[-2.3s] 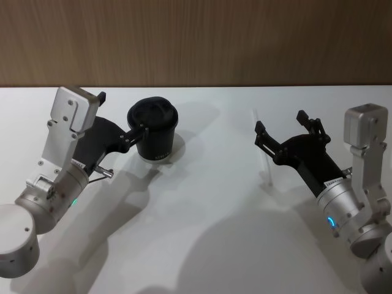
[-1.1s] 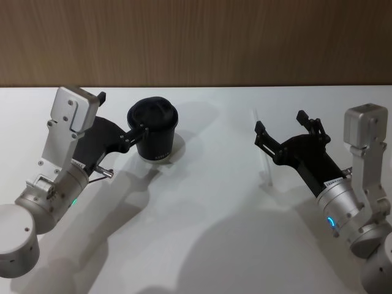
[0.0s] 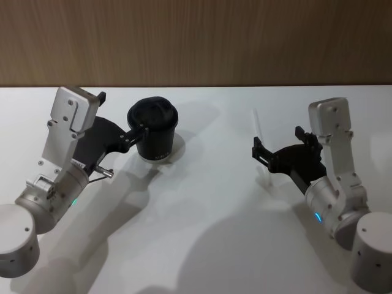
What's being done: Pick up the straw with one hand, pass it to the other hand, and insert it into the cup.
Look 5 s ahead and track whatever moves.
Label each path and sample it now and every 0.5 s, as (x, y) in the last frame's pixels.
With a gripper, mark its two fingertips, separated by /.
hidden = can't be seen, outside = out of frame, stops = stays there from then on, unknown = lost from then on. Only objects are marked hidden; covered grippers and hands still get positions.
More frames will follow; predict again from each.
white straw: (262, 146) (262, 146) (262, 146) (262, 146) (262, 146) (262, 146) (261, 145) (261, 145) (257, 119) (252, 78) (225, 56)
robot's right gripper: (258, 140)/(298, 129) (259, 151)/(297, 140) (258, 157)/(295, 147) (255, 161)/(292, 151) (255, 163)/(289, 154) (261, 164)/(280, 159) (270, 166)/(274, 165) (270, 167)/(272, 167) (271, 139)/(273, 139) (268, 104)/(269, 104) (250, 68)/(251, 67)

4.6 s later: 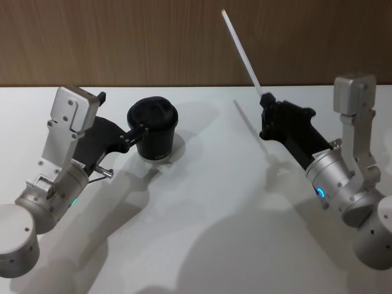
white straw: (251, 69) (219, 53) (187, 37) (167, 32) (154, 33) (143, 34) stops
robot's left gripper: (104, 94)/(145, 115) (104, 94)/(145, 115) (104, 94)/(145, 115) (104, 94)/(145, 115) (101, 89)/(143, 108) (83, 81)/(125, 99) (79, 79)/(116, 96) (85, 69)/(113, 85) (94, 51)/(117, 68) (105, 30)/(125, 49) (113, 16)/(131, 30)
robot's right gripper: (265, 96)/(267, 96) (246, 63)/(247, 63) (207, 48)/(208, 47) (178, 50)/(179, 48) (168, 52)/(169, 51) (165, 53)/(166, 51) stops

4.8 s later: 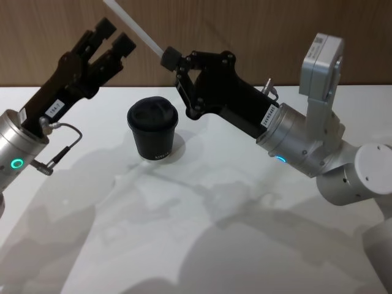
white straw: (141, 34) (141, 34) (141, 34) (141, 34) (141, 34) (140, 33) (136, 33) (134, 37) (132, 43) (127, 47) (124, 49)
robot's left gripper: (110, 19)/(128, 36) (120, 12)/(136, 26) (128, 8)/(143, 21) (132, 4)/(145, 17) (136, 2)/(144, 10) (135, 6)/(137, 9) (133, 9)/(134, 10) (133, 13)/(133, 13) (137, 28)/(137, 29) (133, 41)/(134, 42) (130, 45)/(132, 46)
robot's right gripper: (164, 53)/(165, 51) (164, 53)/(165, 51) (164, 53)/(165, 51) (164, 53)/(165, 51) (164, 53)/(165, 51) (164, 53)/(165, 51) (160, 55)/(166, 47) (149, 64)/(171, 35) (144, 74)/(179, 28) stops

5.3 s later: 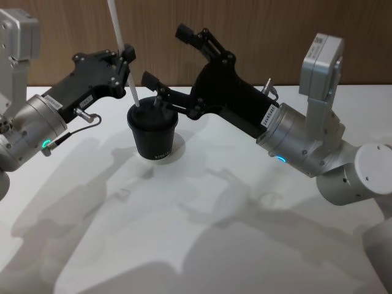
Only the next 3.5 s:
white straw: (123, 51) (124, 53) (126, 56) (129, 59) (132, 63) (133, 77) (134, 90) (135, 104)
robot's left gripper: (130, 48)/(131, 48) (130, 51)/(131, 52) (132, 54)/(134, 55) (137, 58)/(138, 59) (139, 64)/(140, 65) (135, 66)/(148, 73) (126, 66)/(155, 83) (112, 74)/(149, 95)
robot's right gripper: (144, 74)/(179, 28) (144, 74)/(179, 28) (144, 74)/(179, 28) (144, 74)/(179, 28) (144, 74)/(179, 28) (144, 74)/(179, 28) (146, 74)/(181, 28) (159, 84)/(195, 41)

